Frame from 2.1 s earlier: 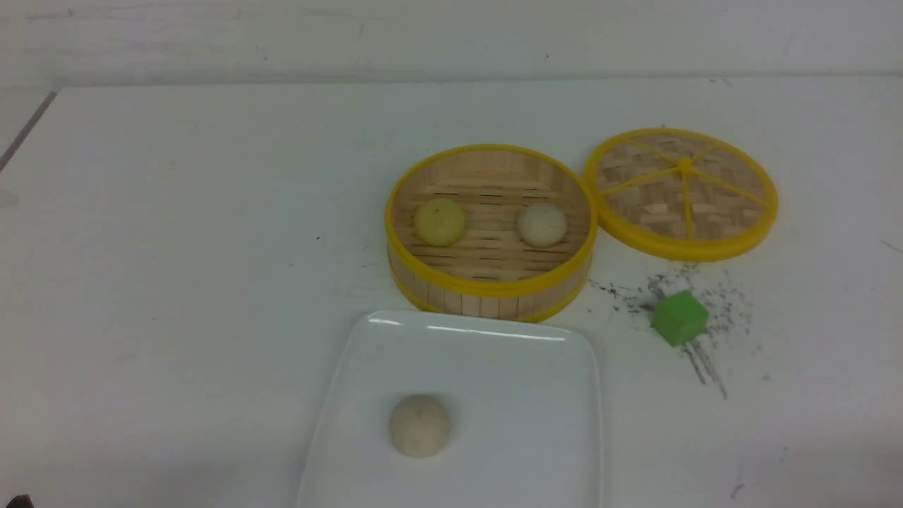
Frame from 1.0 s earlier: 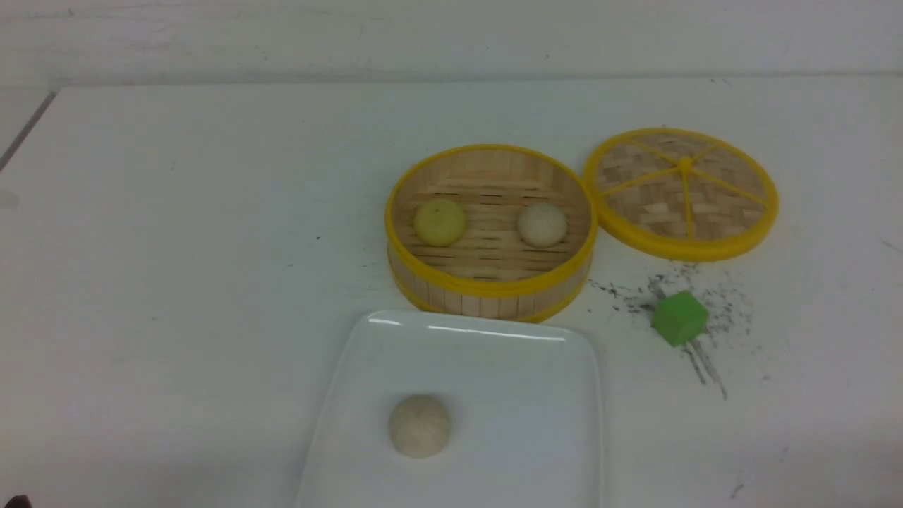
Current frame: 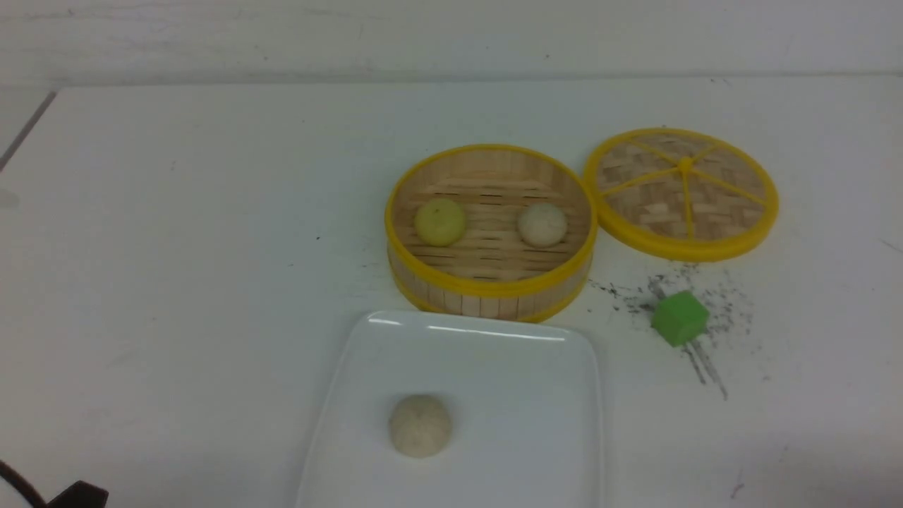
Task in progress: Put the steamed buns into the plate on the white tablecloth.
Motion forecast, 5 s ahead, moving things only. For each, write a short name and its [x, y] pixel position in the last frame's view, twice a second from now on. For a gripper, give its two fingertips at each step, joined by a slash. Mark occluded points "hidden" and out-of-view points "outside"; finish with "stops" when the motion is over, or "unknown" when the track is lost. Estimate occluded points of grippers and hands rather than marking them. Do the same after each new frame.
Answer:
white steamed bun: [542, 224] [542, 224] [542, 224] [542, 224] [542, 225] [543, 251] [548, 367] [548, 440] [539, 447] [531, 453] [531, 453]
robot's left gripper: outside/[82, 496] outside outside outside outside outside outside [145, 505]/[162, 498] [139, 377]/[181, 363] [256, 293]/[294, 281] [390, 193]/[433, 189]
robot's right gripper: outside outside [797, 430]/[800, 430] [573, 267]/[598, 262] [542, 228]/[575, 219] [553, 228]/[556, 227] [625, 242]/[629, 241] [521, 455]/[548, 440] [627, 363]/[648, 349] [841, 416]/[842, 416] [848, 417]/[849, 416]

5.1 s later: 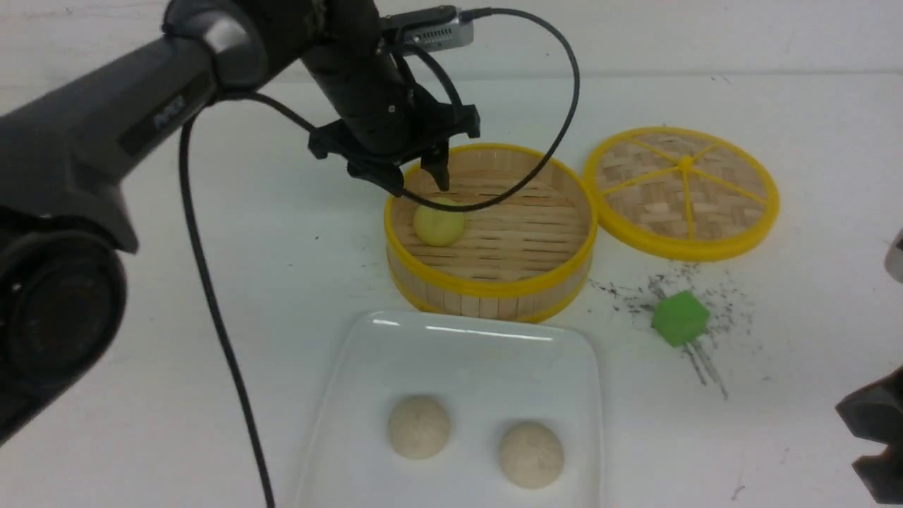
yellow steamed bun: [440, 222] [442, 223] [406, 165] [408, 198] [466, 370] stops
robot's left gripper: [401, 186]/[443, 181] [425, 224]/[449, 222] [396, 122]/[398, 122] [418, 279]/[421, 279] [456, 352]/[484, 357] [445, 293]/[495, 301] [462, 271]/[466, 272] [458, 270]/[459, 270] [451, 267]/[452, 267] [437, 249]/[438, 250] [339, 103]/[341, 104]
robot's right gripper: [847, 416]/[848, 416] [846, 416]/[848, 414] [845, 417]/[849, 414] [845, 418]/[850, 415] [887, 432]/[894, 428] outside outside outside outside outside outside

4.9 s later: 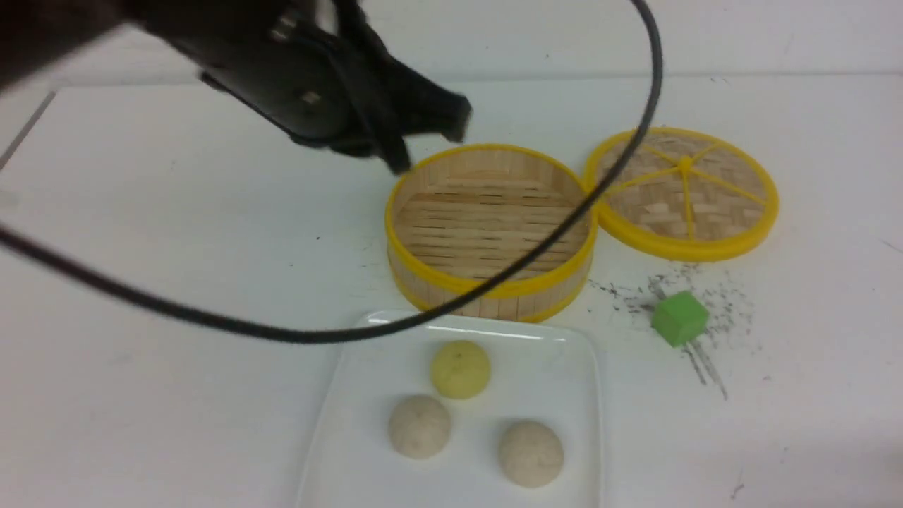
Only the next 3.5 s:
robot's left gripper: [383, 139]/[385, 140] [154, 153]/[157, 153] [238, 361]/[240, 361] [231, 374]/[234, 374] [164, 376]/[169, 376] [44, 488]/[53, 487] outside outside

